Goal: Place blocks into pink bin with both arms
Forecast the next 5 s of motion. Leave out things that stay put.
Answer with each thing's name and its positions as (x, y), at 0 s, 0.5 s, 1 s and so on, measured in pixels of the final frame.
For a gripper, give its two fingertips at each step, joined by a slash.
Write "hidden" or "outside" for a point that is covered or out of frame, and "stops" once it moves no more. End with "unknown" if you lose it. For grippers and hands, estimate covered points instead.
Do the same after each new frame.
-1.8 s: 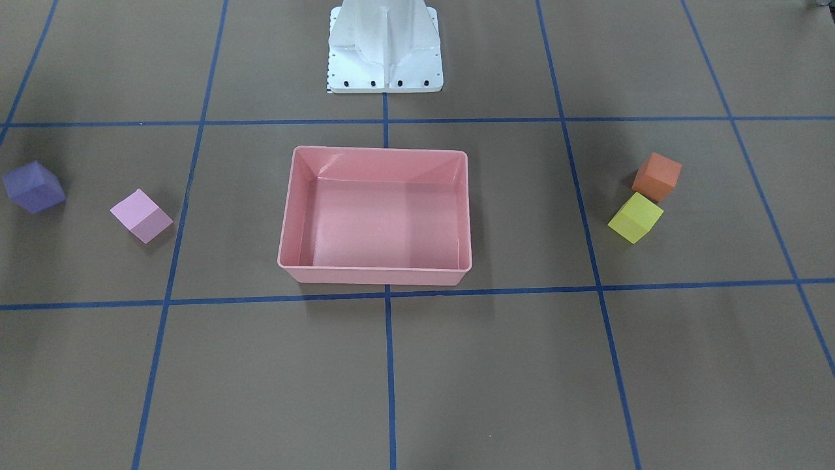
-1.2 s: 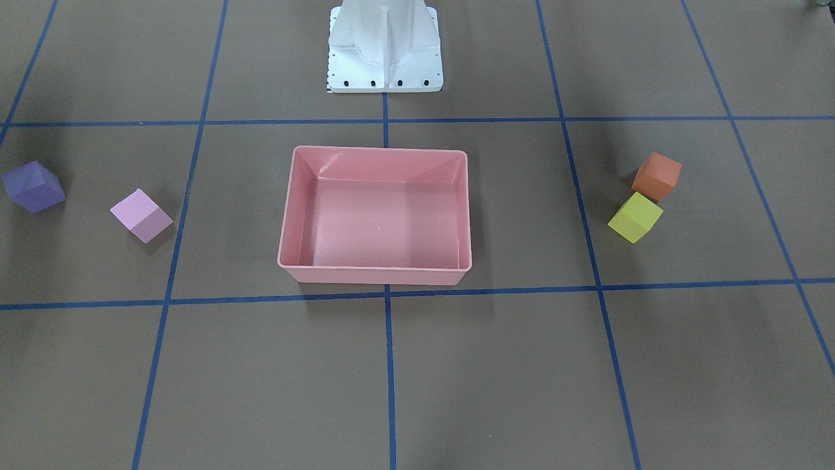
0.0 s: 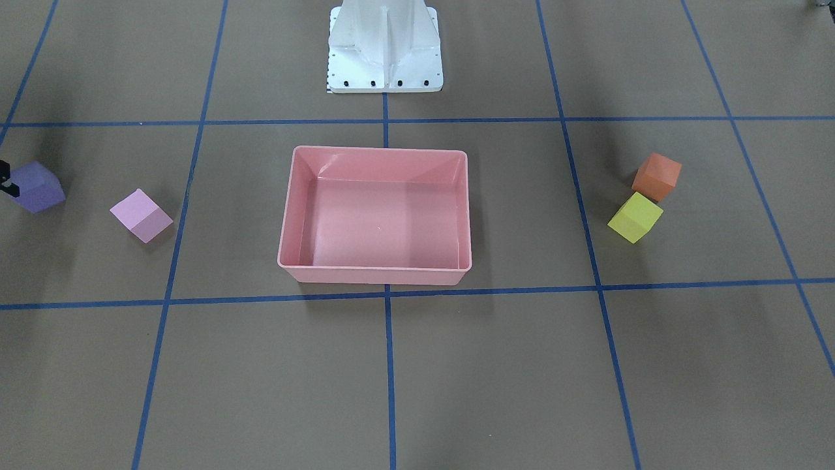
purple block: (34, 187) (34, 187) (38, 191) (45, 197) (52, 204) (163, 216) (276, 223) (329, 205) (346, 209) (354, 218) (361, 227)
robot's left gripper: outside outside outside outside outside (795, 222)/(750, 217) (775, 223)/(730, 217) (766, 218)/(722, 210) (708, 192)/(666, 181) (684, 181)/(643, 169) (680, 181)/(640, 170)
robot's right gripper: (21, 194)/outside (47, 177)/outside (55, 174)/(9, 193) (53, 179)/(22, 192) (63, 190)/(32, 202) (158, 234)/(125, 240) (301, 217)/(268, 220) (354, 196)/(323, 199) (362, 195)/(327, 198) (362, 199)/(312, 202) (348, 204)/(297, 207)

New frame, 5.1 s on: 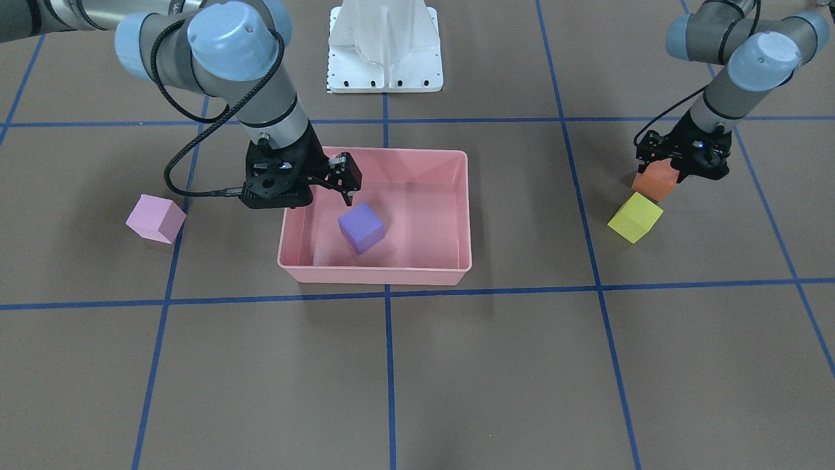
pink block: (155, 219) (155, 219) (155, 219) (155, 219) (156, 220) (159, 221) (200, 216) (285, 204) (335, 194) (337, 188) (341, 188)
orange block: (656, 179) (637, 172) (601, 170) (530, 180) (456, 183) (440, 192) (430, 196) stops
robot's left gripper: (678, 181)/(641, 171) (655, 171)/(629, 163) (600, 171)/(571, 165) (513, 182)/(480, 180) (472, 177)/(439, 176) (455, 174)/(423, 174) (462, 177)/(415, 177) (512, 187)/(464, 183) (611, 201)/(562, 188) (657, 216)/(612, 194) (674, 232)/(630, 209)
robot's right gripper: (338, 207)/(286, 209) (223, 219)/(171, 219) (160, 220)/(110, 219) (153, 229)/(105, 224) (173, 223)/(129, 216) (177, 222)/(140, 216) (187, 230)/(159, 225) (294, 212)/(262, 206) (358, 187)/(329, 183) (351, 185)/(324, 181) (360, 177)/(317, 174)

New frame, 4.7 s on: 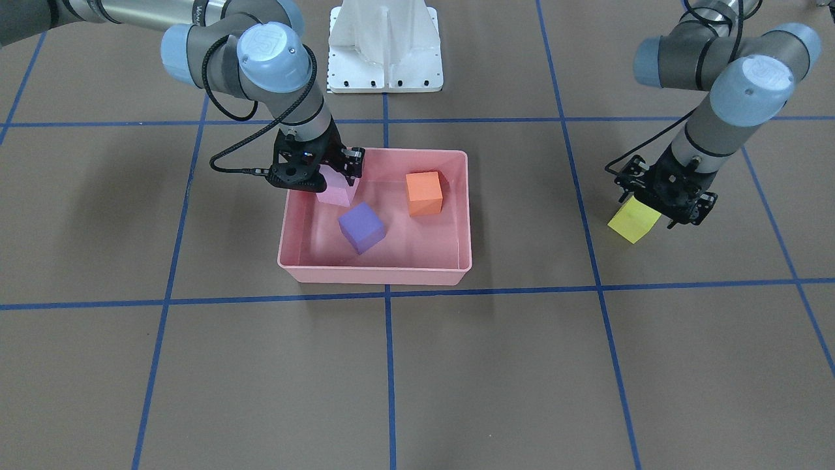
yellow block: (635, 217) (634, 218) (633, 219) (634, 221) (635, 224) (567, 212) (487, 198) (428, 218) (408, 235) (399, 248) (399, 248)
robot's left gripper: (668, 225)/(624, 201) (674, 233)/(631, 211) (666, 227)/(624, 206) (661, 225)/(620, 205) (657, 232)/(620, 214) (601, 218)/(574, 207) (502, 200)/(471, 192) (437, 221)/(407, 216) (433, 234)/(400, 230) (479, 226)/(430, 219) (649, 186)/(598, 174)
robot's right gripper: (352, 183)/(324, 180) (349, 174)/(302, 170) (287, 173)/(239, 167) (271, 177)/(223, 170) (212, 189)/(165, 181) (168, 202)/(121, 196) (148, 217)/(99, 212) (147, 219)/(98, 213) (147, 218)/(98, 213) (137, 218)/(87, 213) (59, 213)/(7, 211)

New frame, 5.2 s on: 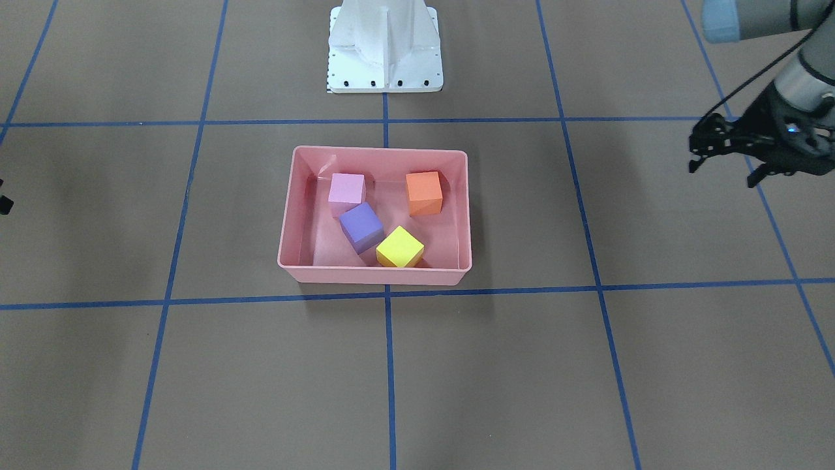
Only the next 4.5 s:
robot's left gripper: (749, 185)/(694, 171) outside outside outside outside outside outside outside outside outside
robot's right gripper: (8, 210)/outside outside outside outside outside outside outside outside outside outside

